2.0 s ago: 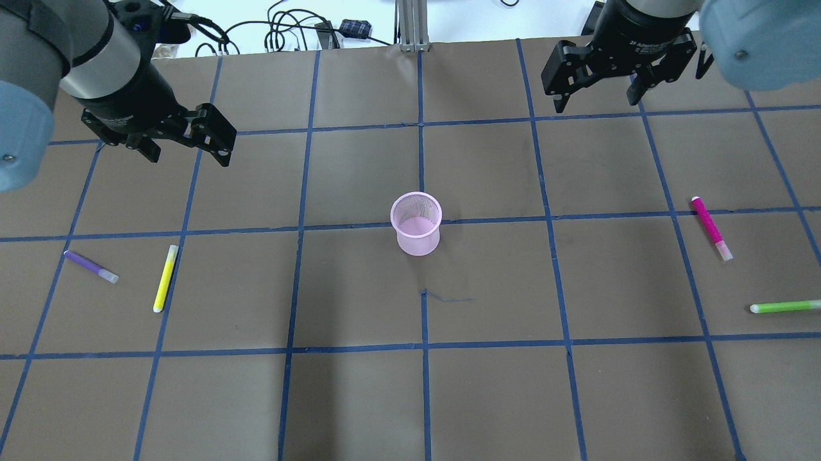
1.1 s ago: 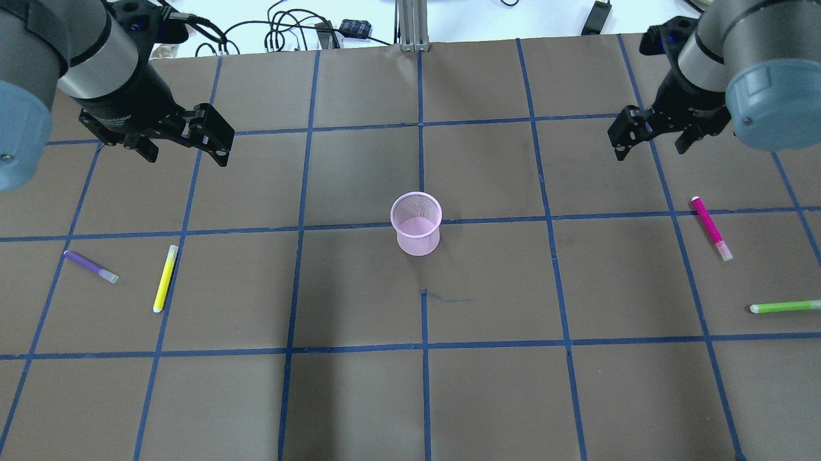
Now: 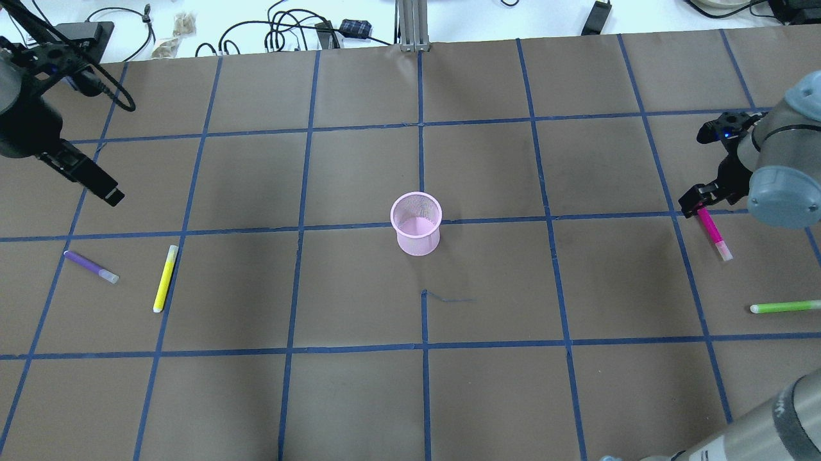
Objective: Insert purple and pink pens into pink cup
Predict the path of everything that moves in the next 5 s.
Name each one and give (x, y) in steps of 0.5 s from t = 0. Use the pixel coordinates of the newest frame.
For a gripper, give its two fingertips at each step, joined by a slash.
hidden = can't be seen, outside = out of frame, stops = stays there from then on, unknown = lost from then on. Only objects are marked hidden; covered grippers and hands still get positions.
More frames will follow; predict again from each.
pink pen: (712, 228) (713, 225) (720, 212) (699, 186) (586, 155) (499, 151) hidden hidden hidden hidden (413, 218)
purple pen: (91, 266) (91, 266) (91, 266) (91, 266) (91, 266) (91, 266) (92, 263) (92, 261) (94, 251) (99, 229) (144, 198)
robot's left gripper: (79, 173)/(120, 200) (64, 198)/(73, 238) (69, 212)/(53, 254) (82, 218)/(54, 255) (82, 236)/(55, 270) (86, 239)/(66, 267) (86, 240)/(69, 265) (74, 249)/(72, 252) (65, 245)/(63, 248) (57, 228)/(55, 231) (109, 204)/(109, 207)
robot's right gripper: (689, 211)/(731, 199) (691, 215)/(720, 206) (701, 211)/(709, 209) (694, 168)/(702, 165) (562, 117)/(570, 114) (453, 133)/(463, 130) (420, 141)/(430, 139) (413, 145)/(423, 143) (404, 160)/(414, 159) (404, 172)/(416, 170) (404, 147)/(448, 144)

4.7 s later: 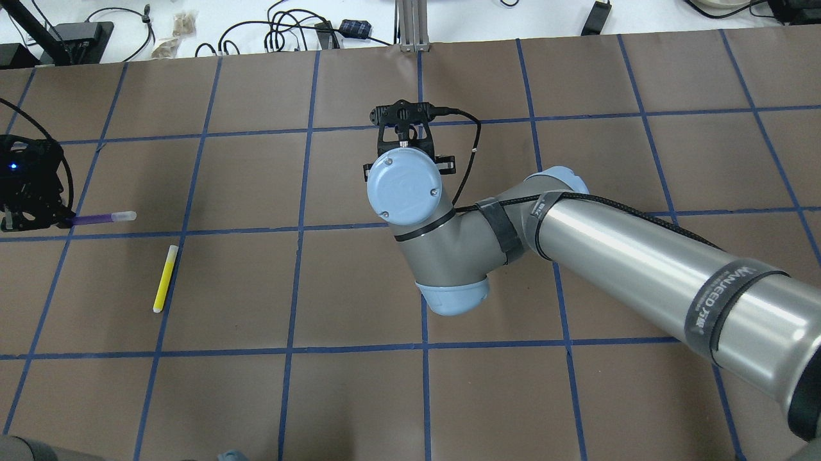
purple pen: (101, 219) (186, 185) (282, 179) (354, 195) (400, 216) (409, 216) (412, 217) (412, 222) (412, 228) stops
robot's left gripper: (73, 220)/(71, 223) (153, 192)/(154, 195) (255, 202)/(257, 204) (316, 214)/(318, 216) (354, 232)/(357, 235) (362, 228)/(364, 232) (366, 228)/(367, 231) (367, 227)/(370, 233) (361, 196)/(383, 237) (326, 159)/(362, 199) (247, 130)/(306, 154)
robot's right gripper: (400, 164)/(425, 162) (442, 127)/(493, 126) (539, 107)/(594, 112) (570, 119)/(632, 121) (582, 145)/(648, 144) (586, 158)/(651, 151) (585, 165)/(650, 157) stops

